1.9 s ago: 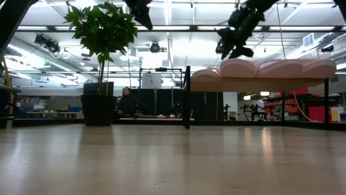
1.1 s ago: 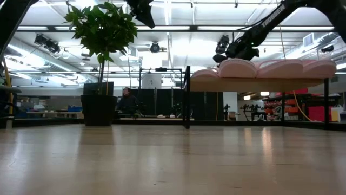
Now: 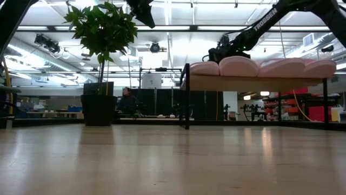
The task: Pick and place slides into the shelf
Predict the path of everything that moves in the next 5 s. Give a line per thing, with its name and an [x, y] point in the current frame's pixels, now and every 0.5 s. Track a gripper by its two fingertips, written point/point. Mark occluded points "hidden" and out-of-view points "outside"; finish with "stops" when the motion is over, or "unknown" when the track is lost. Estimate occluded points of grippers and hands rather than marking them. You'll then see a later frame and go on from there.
wooden shelf with black legs: [254, 91] [252, 91] [252, 91] [252, 91] [252, 91] [252, 91] [250, 91] [247, 91] [244, 92] stops
pink slide sandal: [204, 69] [203, 68] [203, 68] [203, 68] [203, 68] [203, 68] [201, 68] [197, 69] [194, 69] stops
pink slide sandal: [238, 67] [237, 67] [237, 67] [237, 66] [237, 66] [237, 66] [235, 66] [231, 67] [227, 67] stops
pink slide sandal: [281, 68] [278, 68] [279, 68] [279, 68] [279, 68] [278, 68] [276, 68] [270, 68] [266, 68] [264, 69] [263, 69]
pink slide sandal: [314, 68] [311, 68] [312, 68] [312, 68] [312, 68] [311, 68] [309, 68] [303, 69] [298, 69] stops
robot's right gripper: [200, 77]/[201, 80] [192, 76]/[193, 79] [190, 76]/[192, 82] [195, 67]/[198, 75] [222, 72]/[225, 79] [224, 78]/[226, 84] [221, 81]/[222, 82] [215, 80]/[215, 80] [207, 77]/[207, 77] [207, 78]/[207, 79] [206, 74]/[208, 77]

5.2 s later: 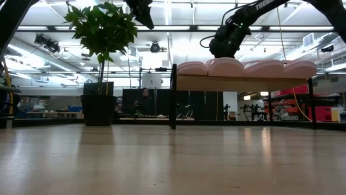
robot's left gripper: [152, 29]/[154, 28] [151, 30]/[153, 29] [151, 29]/[153, 29] [151, 30]/[153, 29] [151, 30]/[152, 30] [150, 30]/[152, 30] [152, 29]/[153, 28] [156, 26]/[157, 25] [158, 24]/[159, 23] [159, 23]/[159, 23] [162, 20]/[162, 20]
robot's right gripper: [211, 72]/[213, 75] [236, 74]/[241, 74] [248, 76]/[252, 75] [247, 76]/[252, 75] [249, 80]/[254, 79] [245, 80]/[249, 80] [238, 73]/[242, 73] [218, 45]/[222, 48] [199, 18]/[202, 23] [196, 35]/[200, 43] [247, 29]/[247, 32]

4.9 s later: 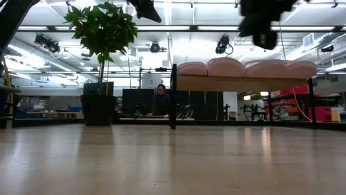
robot's left gripper: [161, 22]/[161, 22] [168, 14]/[168, 14] [185, 14]/[185, 14] [191, 14]/[191, 14] [191, 14]/[191, 13] [191, 14]/[191, 14] [190, 14]/[190, 14] [190, 14]/[190, 14] [193, 12]/[193, 12] [214, 11]/[214, 10] [199, 9]/[199, 9]
robot's right gripper: [233, 29]/[234, 36] [279, 27]/[279, 28] [295, 30]/[294, 30] [294, 24]/[294, 24] [277, 24]/[277, 24] [289, 12]/[289, 12] [289, 12]/[289, 12] [295, 28]/[295, 28] [284, 47]/[284, 48] stops

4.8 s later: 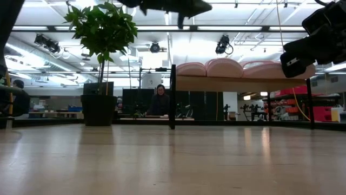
robot's left gripper: [213, 5]/[213, 5] [169, 0]/[169, 0] outside [100, 15]/[100, 15] [97, 25]/[97, 25] [97, 20]/[97, 20] [92, 49]/[92, 49] [86, 49]/[86, 49] [85, 53]/[85, 53] stops

